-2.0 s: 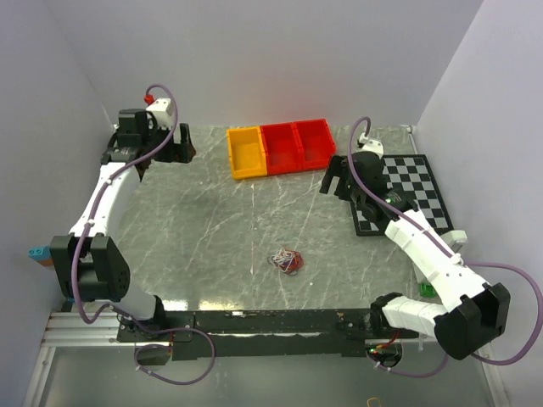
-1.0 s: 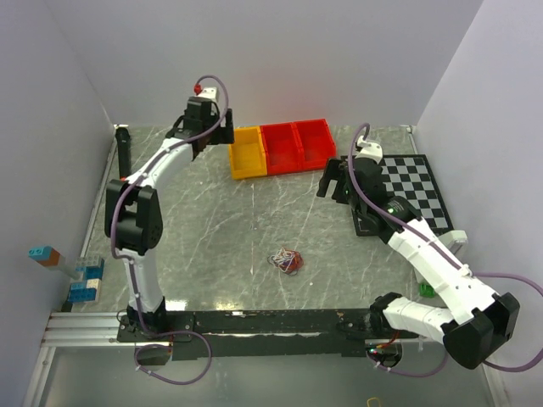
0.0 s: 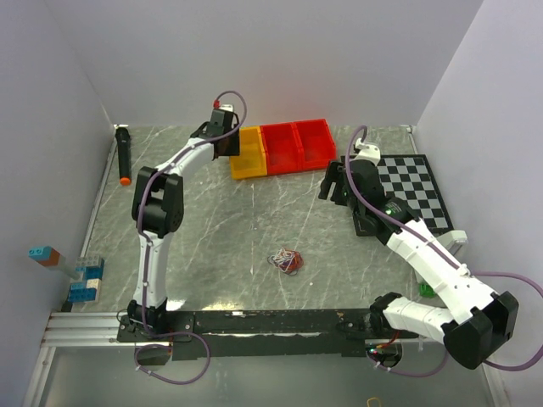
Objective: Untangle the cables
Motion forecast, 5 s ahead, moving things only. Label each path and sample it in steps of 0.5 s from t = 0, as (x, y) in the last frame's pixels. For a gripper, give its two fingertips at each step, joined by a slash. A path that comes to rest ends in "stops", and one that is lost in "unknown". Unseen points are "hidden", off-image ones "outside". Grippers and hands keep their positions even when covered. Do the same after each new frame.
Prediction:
yellow and red three-bin tray: (282, 149) (280, 158) (267, 190) (261, 211) (263, 213) (268, 212) stops
white cable: (282, 259) (282, 259) (282, 259) (282, 259) (282, 259) (282, 259) (280, 260) (274, 261) (266, 262) (268, 264) (268, 266)
white cable: (284, 260) (284, 260) (284, 260) (284, 260) (284, 260) (284, 260) (283, 261) (276, 262) (268, 263) (269, 265) (270, 267)
orange cable: (290, 262) (290, 262) (290, 262) (290, 262) (290, 262) (290, 262) (289, 262) (283, 265) (272, 267) stops
purple cable: (287, 262) (287, 262) (287, 262) (287, 262) (287, 262) (287, 262) (286, 262) (280, 264) (270, 266) stops
black cable: (288, 263) (288, 263) (288, 263) (288, 263) (288, 263) (288, 263) (287, 263) (281, 265) (271, 267) stops
robot's left gripper: (221, 152)/(235, 152) (230, 157)/(231, 157) (212, 188)/(213, 188) (202, 213)/(208, 214) (197, 209)/(221, 219) (184, 184)/(209, 192) (201, 202)/(219, 216) (210, 215)/(223, 230) (229, 232)/(238, 249) (257, 251)/(261, 267) (266, 252)/(269, 262)
robot's right gripper: (323, 184)/(348, 188) (326, 185)/(351, 190) (318, 195)/(342, 199) (307, 209)/(327, 212) (315, 217)/(326, 218) (323, 209)/(338, 211) (294, 241)/(313, 240) (278, 260)/(288, 258) (277, 271)/(284, 269) (293, 268)/(307, 266) (302, 267)/(314, 266)

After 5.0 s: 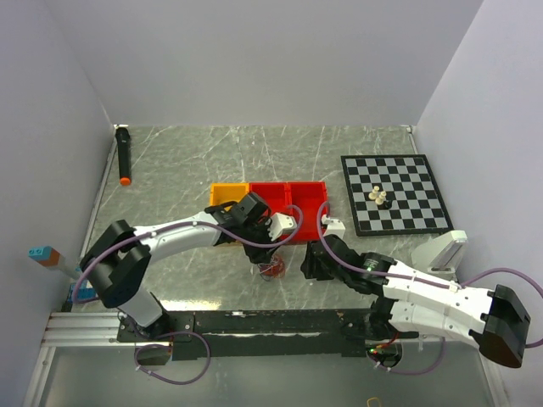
white cable: (268, 266) (267, 267) (260, 277) (256, 277) (255, 275) (254, 274) (253, 273) (249, 259) (239, 243) (220, 224) (217, 221)
white cable: (270, 267) (269, 268) (262, 278) (258, 277) (257, 276) (256, 275) (255, 274) (259, 265) (262, 254) (246, 239) (221, 229)
orange cable: (274, 268) (273, 268) (266, 279) (263, 279) (262, 278) (261, 277) (259, 277) (270, 274) (288, 271) (308, 273) (303, 271)
purple cable: (271, 268) (271, 269) (263, 279) (260, 279) (258, 278) (257, 277) (256, 277) (267, 273) (284, 271) (299, 271) (296, 270)
black cable: (272, 269) (272, 270) (264, 280) (260, 280) (259, 279) (258, 278) (257, 277) (268, 274) (286, 271) (303, 272) (298, 270)
robot's left gripper: (266, 252)/(269, 262) (266, 263)/(266, 263) (254, 271)/(254, 271) (251, 268)/(251, 268) (247, 267)/(247, 267) (248, 268)/(248, 268) (248, 268)/(248, 268) (237, 240)/(237, 240) (217, 232)/(217, 232) (199, 206)/(199, 206) (199, 204)/(199, 204)
robot's right gripper: (302, 267)/(314, 266) (294, 267)/(309, 266) (280, 270)/(294, 268) (266, 270)/(277, 268) (267, 280)/(278, 275) (265, 278)/(269, 277) (263, 274)/(263, 274) (277, 270)/(277, 270) (306, 270)/(306, 270) (329, 282)/(329, 282) (313, 272)/(317, 272)

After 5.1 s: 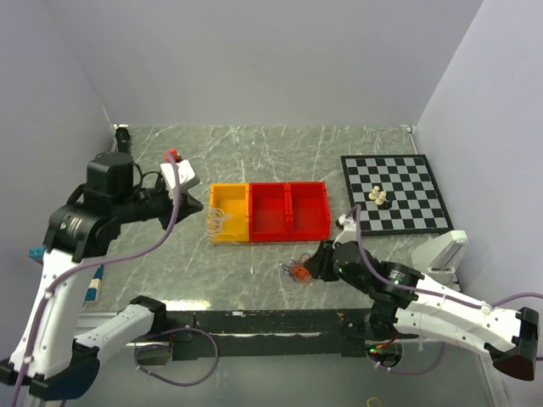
white cable: (217, 220) (232, 242) (242, 253) (236, 266) (236, 267) (236, 257) (223, 222) (150, 135) (76, 86) (153, 116) (220, 196)
white cable: (219, 228) (235, 245) (243, 252) (238, 267) (238, 269) (238, 262) (243, 249) (262, 235) (278, 264) (277, 268) (272, 266)
orange cable: (302, 271) (306, 276) (305, 276) (305, 276) (305, 276) (306, 276) (307, 276) stops
robot's left gripper: (203, 207)/(203, 207) (221, 234)/(221, 234) (226, 246)/(226, 246) (224, 255)/(224, 255) (224, 255)/(224, 255) (221, 245)/(221, 245) (199, 193)/(199, 193) (111, 111)/(111, 111) (42, 68)/(42, 68) (145, 102)/(145, 102) (221, 174)/(221, 174)
robot's right gripper: (305, 264)/(313, 264) (265, 255)/(275, 248) (253, 258)/(264, 250) (241, 258)/(251, 250) (240, 260)/(241, 259) (262, 258)/(262, 258) (305, 268)/(305, 268) (314, 273)/(314, 273) (315, 275)/(315, 275) (312, 273)/(312, 273) (297, 259)/(297, 259)

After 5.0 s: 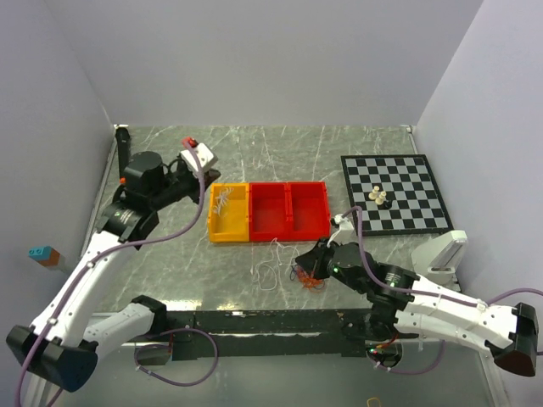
white cable: (222, 199) (244, 200) (233, 211) (228, 220) (228, 219) (228, 218) (228, 218) (228, 218) (228, 219) (228, 220) hidden
white cable: (271, 266) (269, 264) (260, 256) (248, 231) (237, 210) (229, 210) (228, 212) (228, 214) (230, 214) (230, 215) hidden
robot's left gripper: (221, 174)/(221, 174) (229, 184)/(229, 184) (221, 185)/(232, 195) (208, 160)/(233, 174) (157, 136)/(187, 142) (152, 148)/(182, 154) (151, 147)/(181, 153) (153, 147)/(183, 154) (163, 152)/(191, 158) (208, 173)/(228, 190) (269, 234)/(276, 258)
robot's right gripper: (297, 259)/(297, 259) (286, 249)/(286, 249) (275, 228)/(275, 228) (257, 189)/(257, 189) (242, 145)/(242, 145) (232, 147)/(232, 147) (255, 172)/(255, 172) (235, 204)/(235, 204) (227, 210)/(244, 205) (276, 234)/(294, 230) (315, 269)/(327, 271)

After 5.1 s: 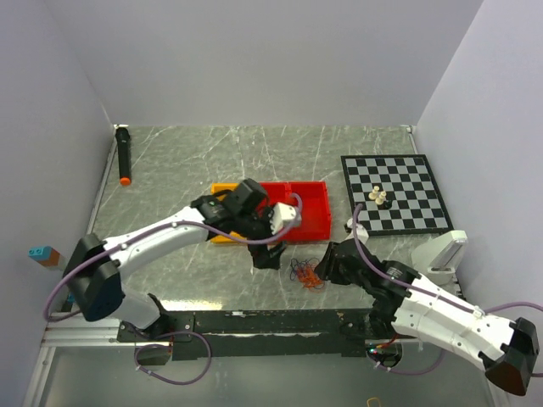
orange cable: (311, 274) (311, 276) (311, 276) (311, 277) (298, 279) (291, 280) (289, 281) (289, 280) (286, 269) (280, 249) (285, 263)
purple cable: (304, 271) (304, 271) (304, 271) (303, 273) (291, 274) (284, 275) (280, 276) (280, 275) (275, 260) (253, 226) (240, 239)
black cable: (307, 273) (307, 273) (307, 273) (306, 274) (294, 276) (286, 277) (283, 277) (283, 276) (279, 263) (271, 243) (269, 253)
robot's left gripper: (275, 242)/(279, 267) (289, 256)/(288, 280) (300, 256)/(298, 271) (299, 268)/(299, 268) (283, 269)/(283, 269) (271, 275)/(271, 275) (269, 271)/(269, 271) (270, 270)/(270, 270) (262, 251)/(262, 251) (239, 222)/(239, 222) (174, 152)/(176, 155)
robot's right gripper: (316, 270)/(327, 272) (320, 272)/(327, 273) (321, 271)/(327, 272) (321, 272)/(326, 274) (316, 272)/(322, 274) (303, 266)/(313, 266) (285, 263)/(297, 264) (287, 262)/(287, 262) (298, 255)/(298, 255) (323, 267)/(323, 267) (328, 278)/(328, 278)

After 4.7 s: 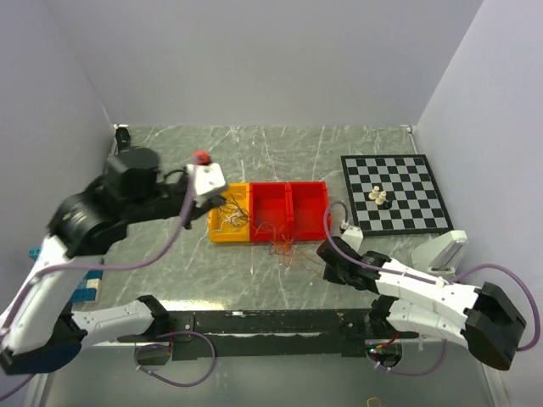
orange cable: (286, 250) (285, 273) (284, 287) (284, 287) (284, 287) (284, 285) (276, 276) (272, 270) stops
purple cable: (247, 219) (235, 254) (228, 276) (228, 276) (229, 276) (245, 251) (236, 188) (181, 80) (199, 84) (247, 164) (270, 217)
black cable: (271, 240) (267, 262) (265, 276) (265, 276) (265, 276) (270, 268) (257, 235) (252, 243) (245, 261) (237, 263) (237, 263)
robot's left gripper: (226, 202)/(226, 202) (104, 115)/(107, 117) (229, 208)/(238, 241) (226, 267)/(223, 293) (225, 272)/(224, 286) (229, 262)/(229, 262) (234, 160)/(234, 160) (178, 88)/(178, 88) (149, 52)/(149, 52) (265, 190)/(265, 190) (272, 208)/(273, 211)
robot's right gripper: (328, 273)/(328, 273) (327, 280)/(327, 280) (325, 279)/(325, 279) (324, 278)/(324, 278) (323, 276)/(323, 276) (324, 276)/(324, 276) (323, 280)/(323, 280) (321, 286)/(321, 286) (320, 287)/(320, 287) (317, 282)/(317, 282) (317, 278)/(317, 278)

